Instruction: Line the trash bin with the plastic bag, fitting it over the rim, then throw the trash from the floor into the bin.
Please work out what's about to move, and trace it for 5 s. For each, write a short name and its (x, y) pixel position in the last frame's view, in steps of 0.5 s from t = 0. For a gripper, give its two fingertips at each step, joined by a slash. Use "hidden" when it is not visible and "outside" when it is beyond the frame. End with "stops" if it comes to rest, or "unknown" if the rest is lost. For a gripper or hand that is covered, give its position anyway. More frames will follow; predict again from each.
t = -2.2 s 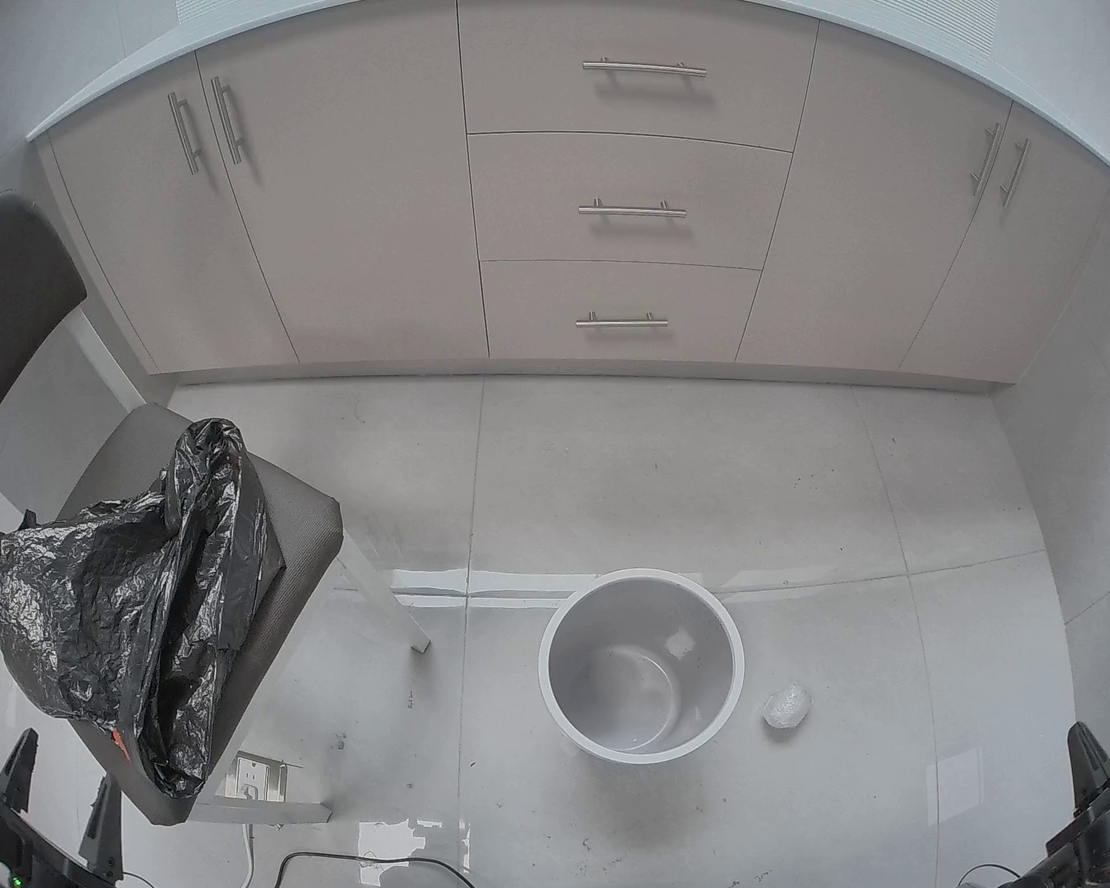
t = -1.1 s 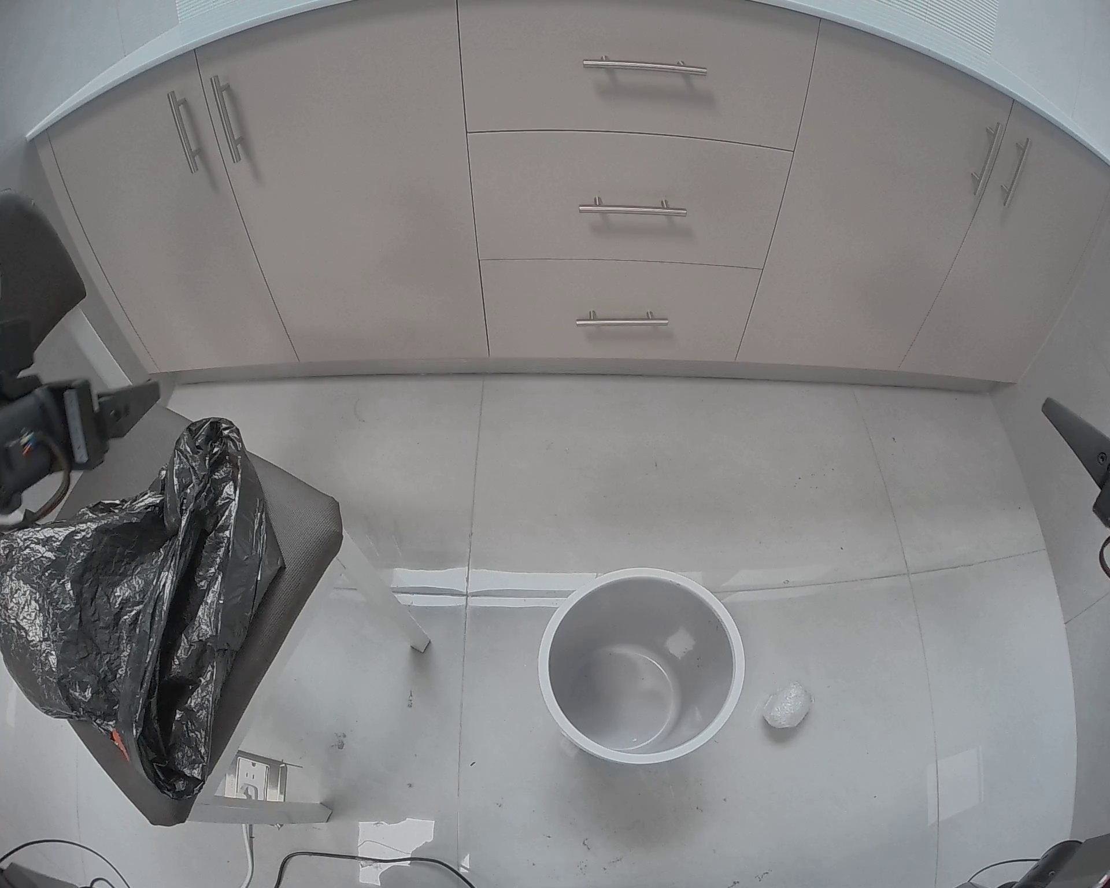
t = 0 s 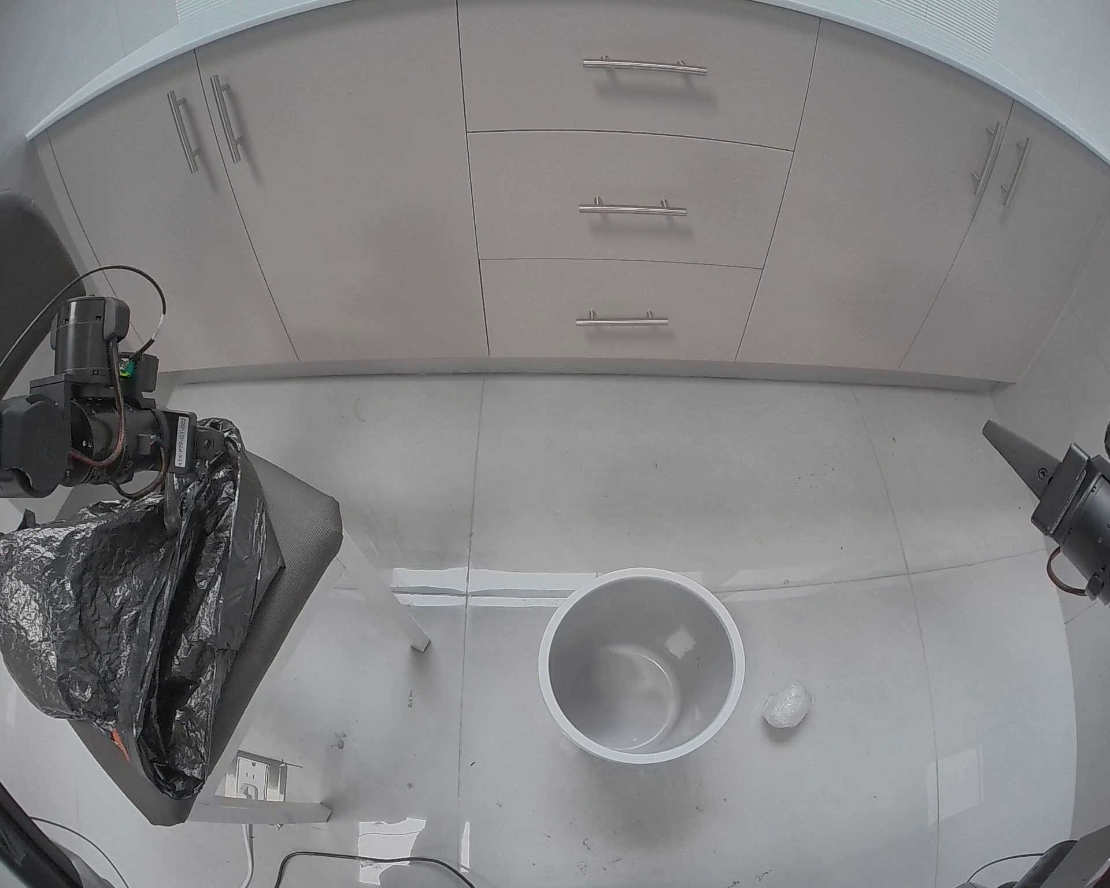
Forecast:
black plastic bag: (147, 607) (147, 607) (145, 606) (185, 584) (353, 532) (521, 479) (579, 470) (608, 471) (610, 470) (614, 464) (621, 457)
robot's left gripper: (141, 431)/(216, 441) (148, 438)/(222, 448) (185, 444)/(188, 444) (221, 421)/(224, 420) (314, 357)/(316, 352) (604, 310)/(608, 304) (655, 304)/(659, 298) stops
robot's right gripper: (992, 425)/(994, 426) (989, 431)/(990, 432) (988, 432)/(989, 433) (991, 429)/(993, 431) (982, 443)/(983, 444) (904, 525)/(906, 525) (785, 626)/(788, 623) (668, 717)/(753, 662) (596, 658)/(690, 627) (565, 639)/(660, 614) (541, 621)/(637, 601)

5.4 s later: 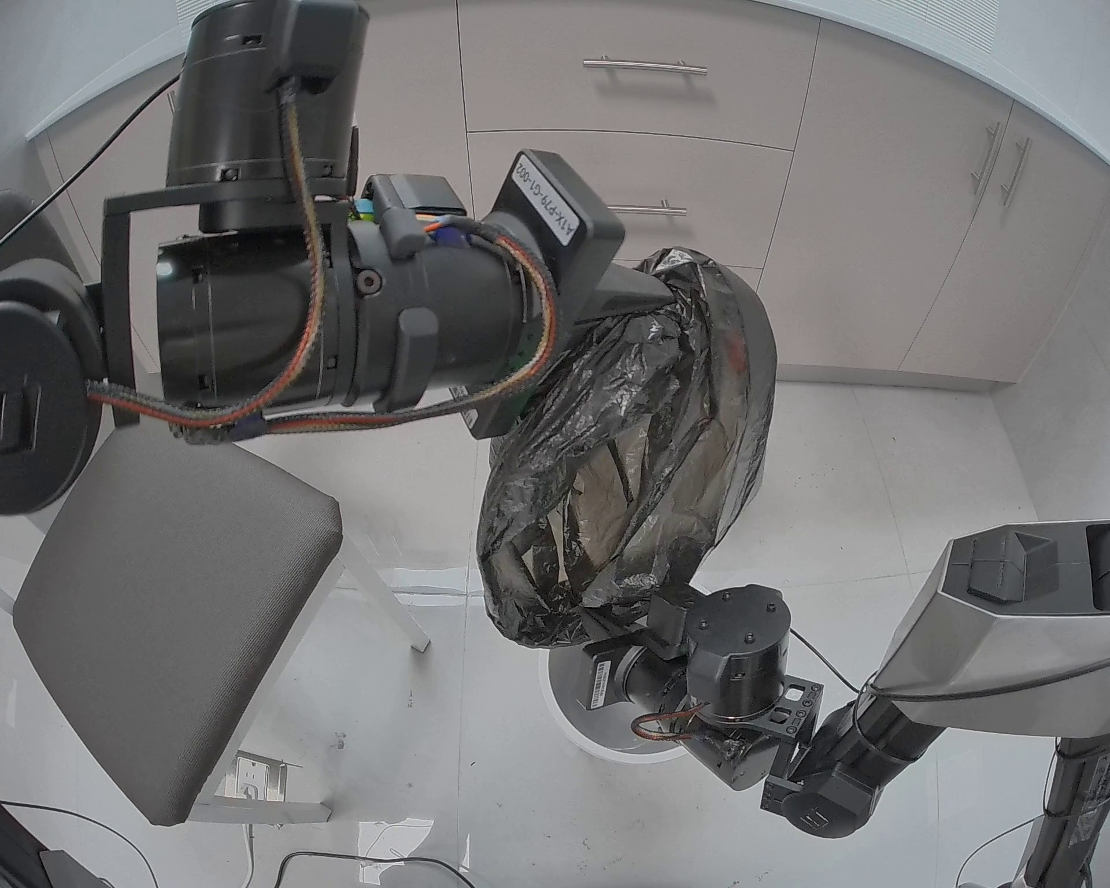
black plastic bag: (626, 451) (652, 502) (686, 596) (708, 669) (699, 678) (678, 669) (665, 664) (669, 677) (679, 698) (680, 702) (654, 701)
robot's left gripper: (660, 304)/(664, 298) (644, 351)/(649, 345) (647, 523)/(652, 519) (646, 639)/(650, 637) (652, 634)/(656, 632) (631, 606)/(635, 604) (620, 606)/(623, 604) (618, 635)/(621, 633) (635, 671)/(638, 670) stops
robot's right gripper: (590, 609)/(594, 608) (659, 648)/(663, 646) (761, 695)/(762, 692) (800, 745)/(800, 743) (772, 740)/(773, 738) (742, 715)/(742, 714) (737, 698)/(739, 697) (740, 713)/(742, 713) (763, 733)/(765, 732) (771, 736)/(774, 736) (750, 748)/(791, 732)

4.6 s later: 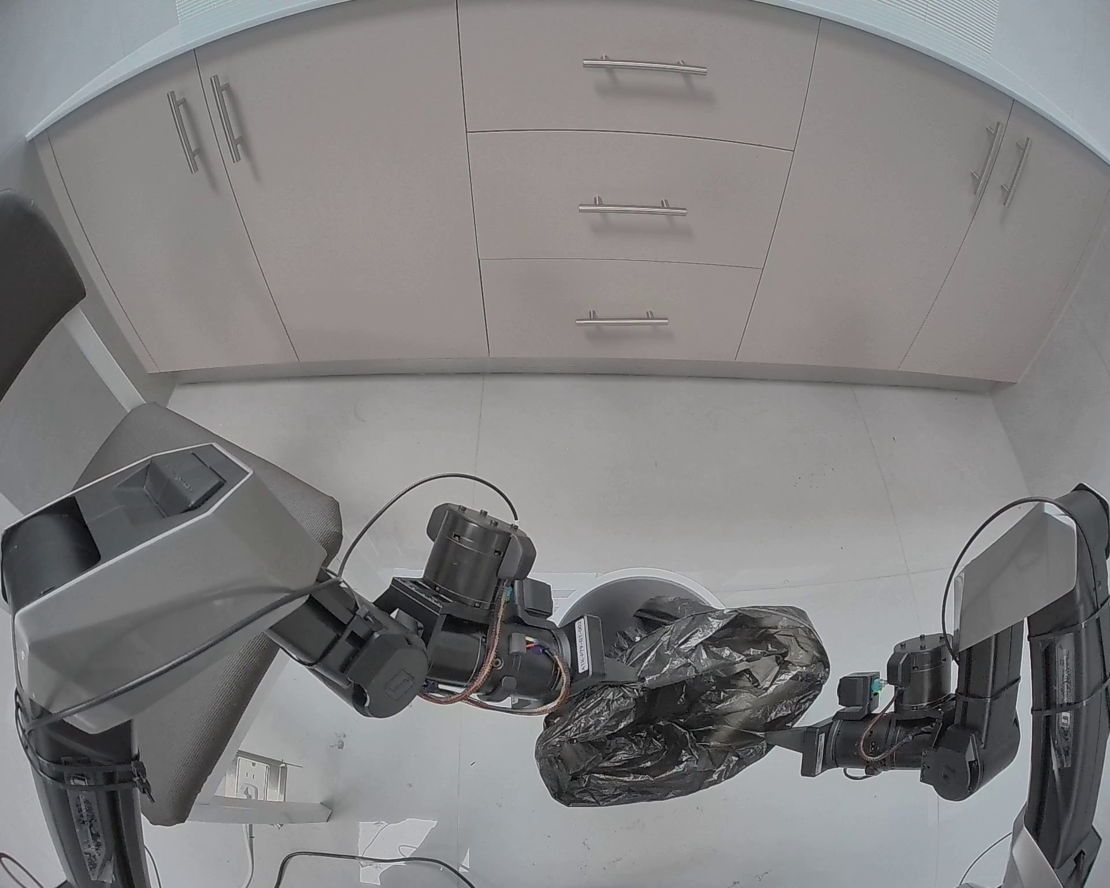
black plastic bag: (680, 702) (653, 700) (646, 695) (632, 676) (626, 668) (628, 657) (629, 652) (628, 653) (626, 658) stops
robot's left gripper: (631, 679)/(635, 678) (631, 680)/(634, 678) (610, 641)/(613, 639) (591, 608)/(595, 608) (570, 592)/(574, 592) (558, 572)/(562, 572) (553, 561)/(556, 560) (532, 564)/(569, 562) (505, 579)/(584, 576) (475, 602)/(555, 599) (458, 611)/(538, 613)
robot's right gripper: (771, 737)/(773, 736) (744, 751)/(793, 731) (755, 687)/(820, 661) (708, 653)/(778, 621) (687, 619)/(758, 598) (699, 633)/(769, 614) stops

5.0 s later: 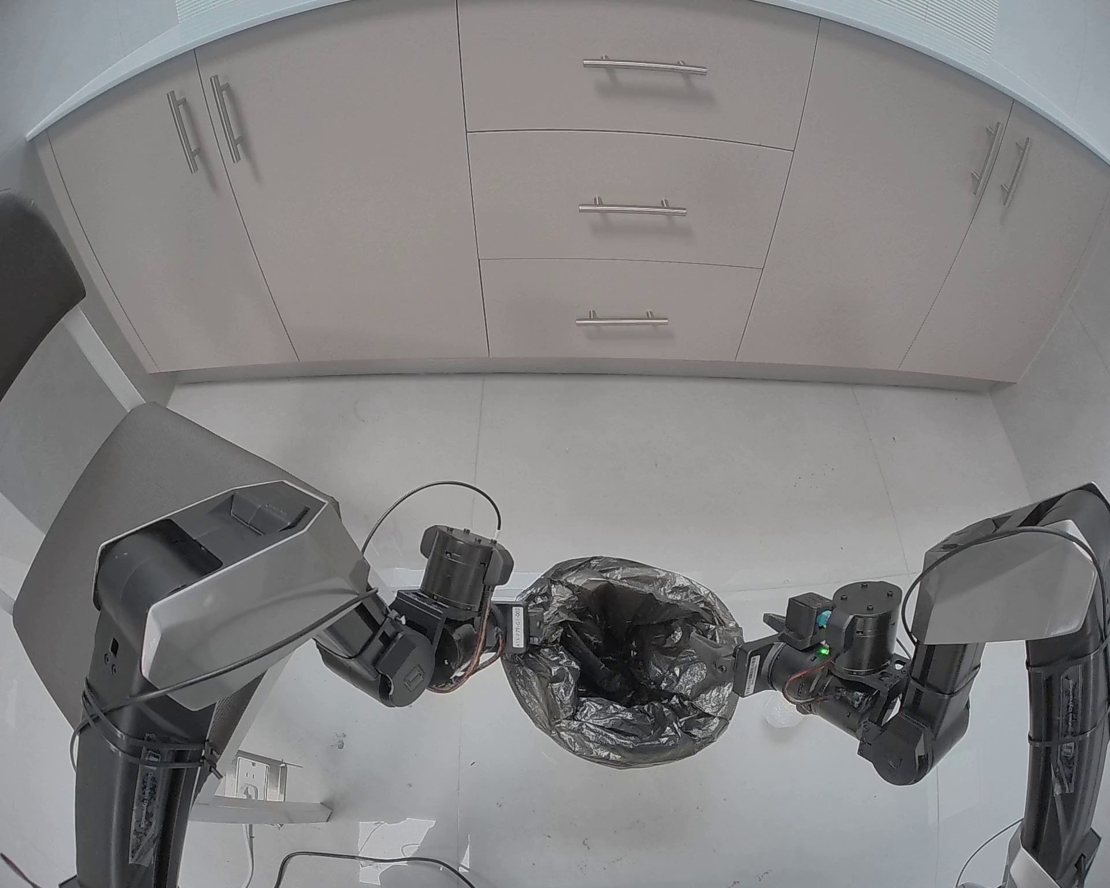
robot's left gripper: (458, 611)/(538, 613) (445, 607)/(520, 617) (455, 642)/(528, 659) (465, 621)/(543, 615) (505, 641)/(585, 642) (506, 652)/(585, 655) (506, 652)/(585, 655) (506, 653)/(585, 656) (505, 653)/(584, 657) (506, 655)/(585, 659) (511, 641)/(595, 645)
robot's right gripper: (698, 635)/(767, 616) (696, 639)/(765, 621) (694, 641)/(763, 623) (704, 629)/(774, 614) (709, 616)/(777, 605) (701, 621)/(767, 607) (700, 651)/(765, 632) (704, 658)/(770, 634) (707, 680)/(774, 652) (722, 683)/(788, 656) (724, 642)/(793, 621)

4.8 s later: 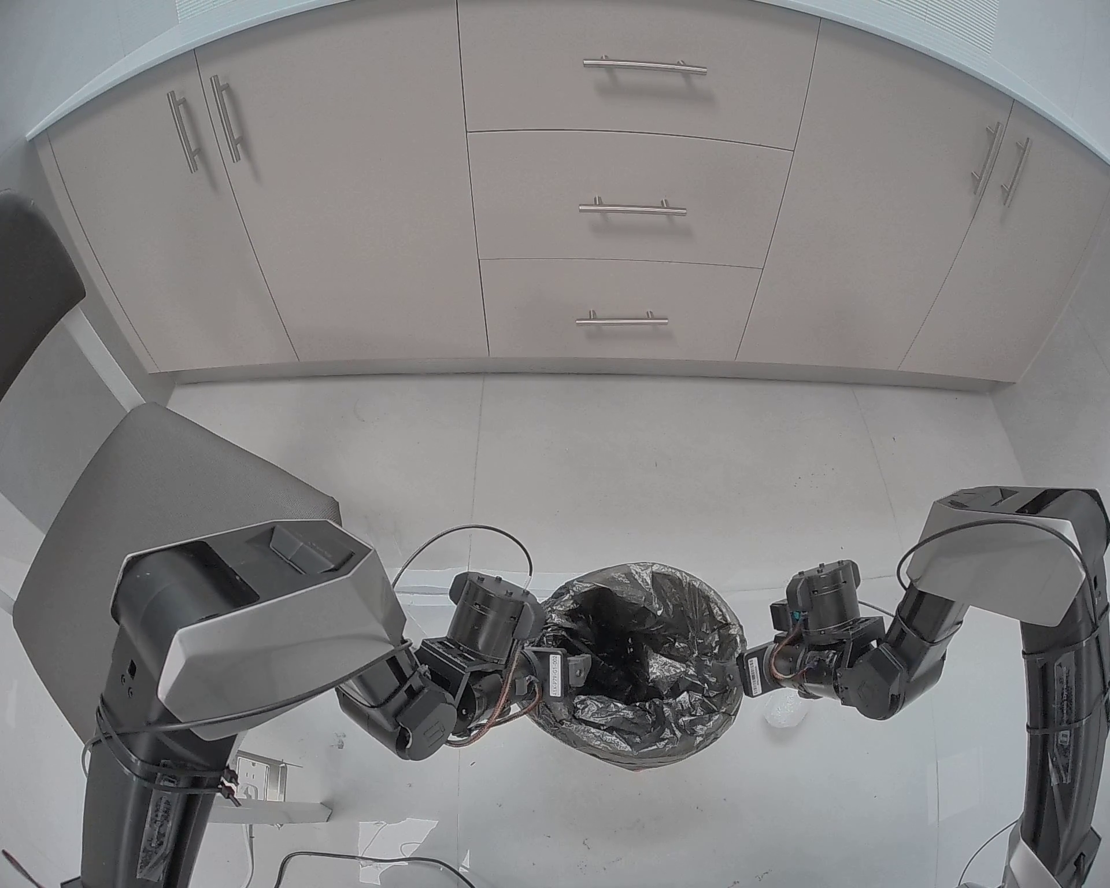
robot's left gripper: (506, 655)/(586, 659) (466, 599)/(563, 602) (267, 524)/(380, 536) (64, 578)/(161, 611) outside/(24, 702) outside/(51, 756) (27, 746)/(105, 776) (47, 749)/(125, 787) (54, 751)/(134, 793) stops
robot's right gripper: (721, 662)/(788, 639) (724, 599)/(798, 580) (771, 545)/(847, 534) (826, 525)/(900, 517) (843, 492)/(916, 487) (843, 489)/(916, 484) (829, 494)/(902, 489) (805, 495)/(878, 485) (779, 461)/(850, 454) (763, 441)/(828, 439) (752, 551)/(811, 541)

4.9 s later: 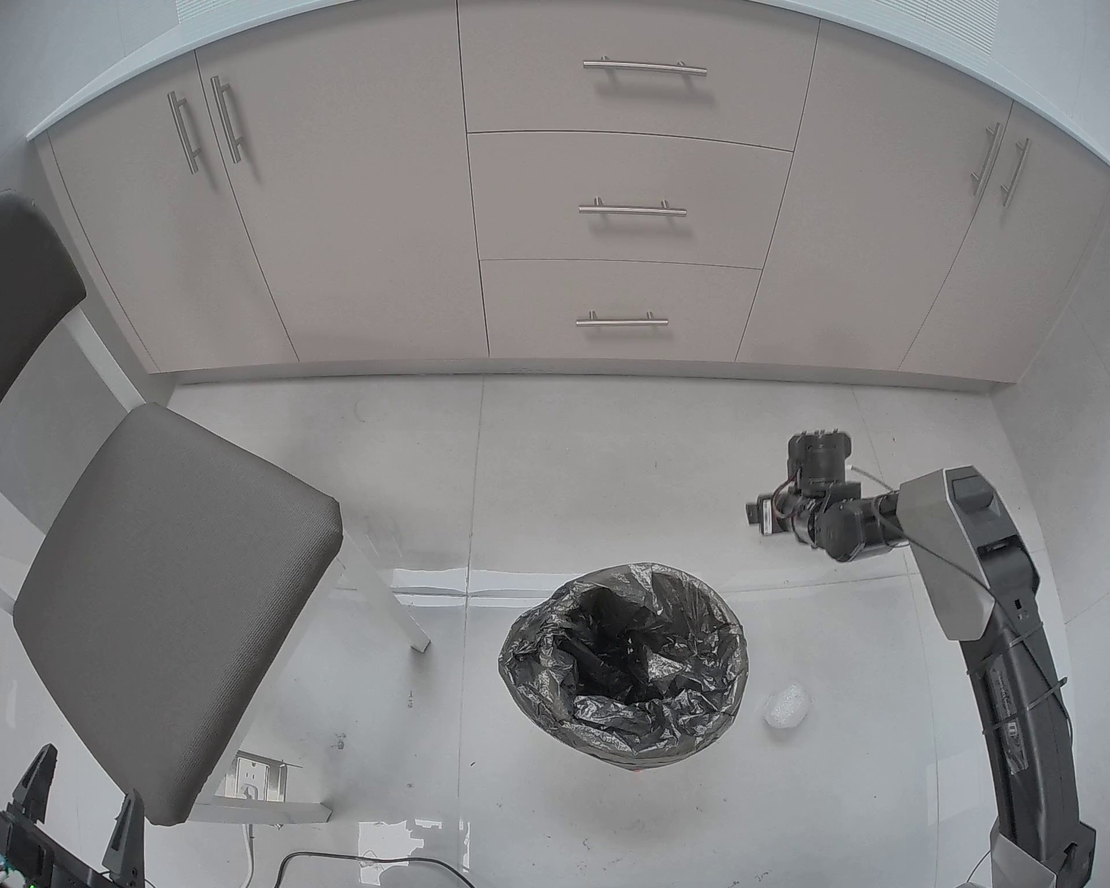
crumpled white paper ball: (786, 706) (786, 706) (786, 706) (786, 706) (786, 706) (786, 706) (801, 662) (819, 607) (810, 536) (721, 576) (657, 616)
robot's right gripper: (754, 508)/(814, 500) (753, 680)/(809, 662) (756, 706)/(812, 687) (761, 708)/(816, 687) (763, 709)/(816, 686) (781, 702)/(795, 696) (792, 695)/(806, 690) (814, 631)/(829, 626) (796, 522)/(815, 516) (677, 510)/(704, 491) (625, 596)/(650, 576)

